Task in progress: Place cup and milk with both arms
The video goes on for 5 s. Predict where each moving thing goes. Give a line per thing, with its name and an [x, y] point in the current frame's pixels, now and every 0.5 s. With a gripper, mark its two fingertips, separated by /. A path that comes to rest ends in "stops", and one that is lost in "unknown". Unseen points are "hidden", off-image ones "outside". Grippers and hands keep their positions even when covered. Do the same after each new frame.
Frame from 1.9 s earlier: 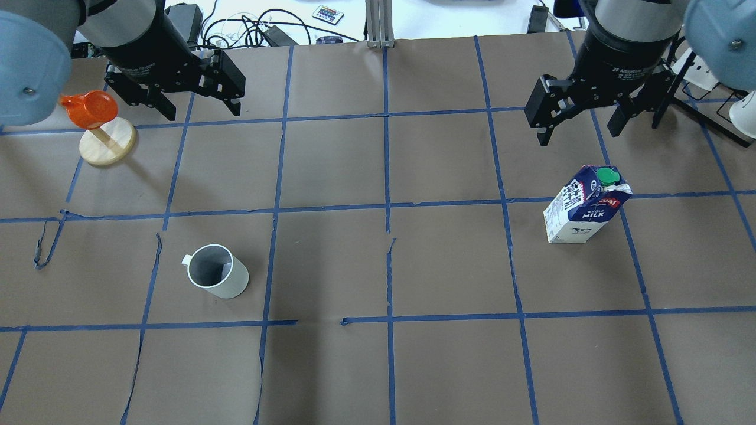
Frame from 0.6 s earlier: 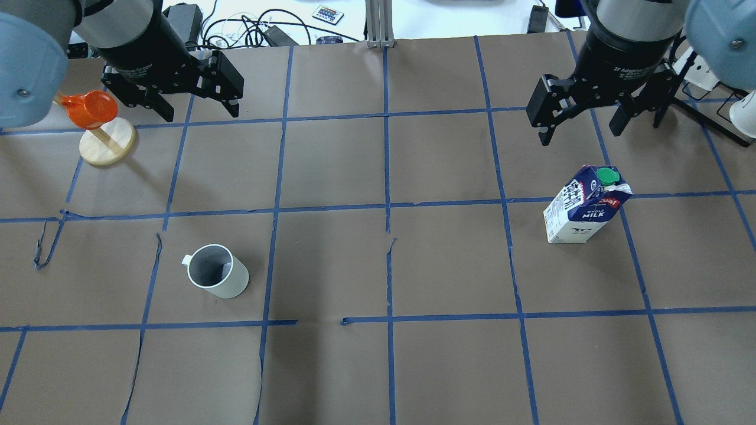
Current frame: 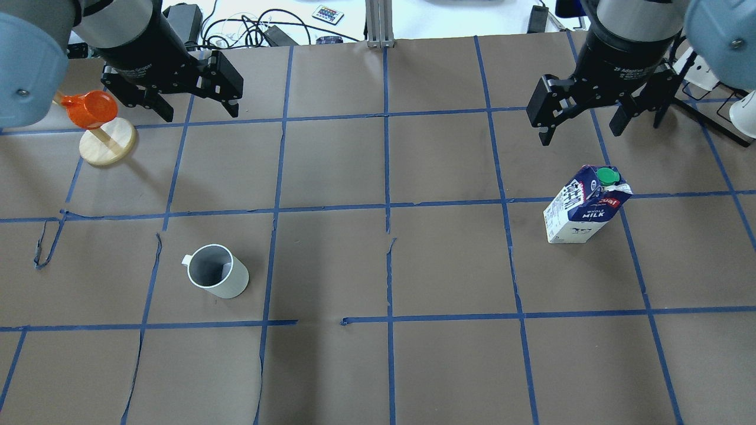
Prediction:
white mug: [216, 270] [216, 270] [216, 270] [216, 270] [216, 270] [216, 270] [217, 273] [227, 276] [267, 251] [307, 227] [356, 235]
robot's left gripper: [174, 117]/[234, 112] [174, 117]/[233, 112] [174, 118]/[234, 113] [179, 146]/[238, 142] [199, 218]/[252, 215] [210, 272]/[257, 270] [225, 277]/[253, 277] [238, 270]/[240, 270] [258, 233]/[261, 233] [319, 206]/[321, 205] [379, 213]/[381, 212]
robot's right gripper: [546, 139]/[611, 130] [546, 139]/[611, 130] [546, 139]/[611, 130] [548, 137]/[613, 128] [549, 138]/[614, 130] [571, 141]/[634, 138] [569, 161]/[628, 159] [569, 176]/[623, 172] [577, 177]/[631, 171] [577, 181]/[630, 173] [577, 186]/[627, 180]

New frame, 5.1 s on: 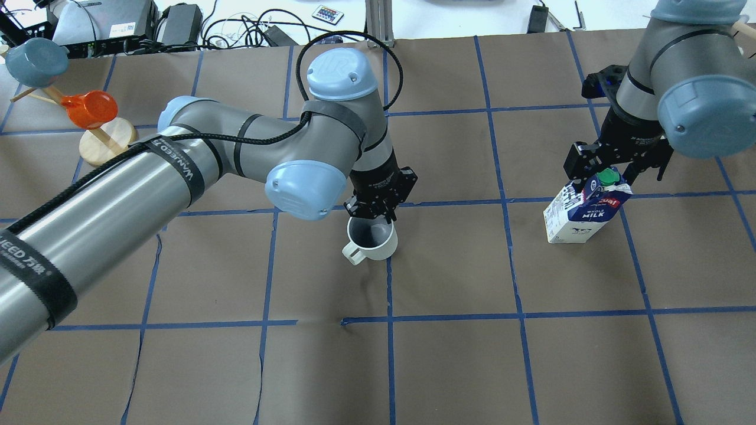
white mug: [371, 238] [381, 245] [387, 239] stops
blue and white milk carton: [586, 205] [585, 203] [586, 190] [576, 181] [542, 184] [492, 195] [442, 205] [434, 210] stops
robot's left gripper: [388, 218]/[389, 217] [399, 226]/[401, 225] [387, 211]/[404, 200] [328, 161]/[374, 137] [226, 136]/[282, 126] [173, 135]/[232, 130] [166, 146]/[226, 142] stops
robot's right gripper: [578, 187]/[626, 181] [588, 187]/[611, 184] [592, 172]/[613, 170] [573, 160]/[595, 158] [502, 166]/[524, 165] [463, 177]/[484, 176] [439, 189]/[460, 188] [428, 196]/[448, 195] [419, 192]/[461, 190] [432, 163]/[486, 160] [484, 140]/[543, 138]

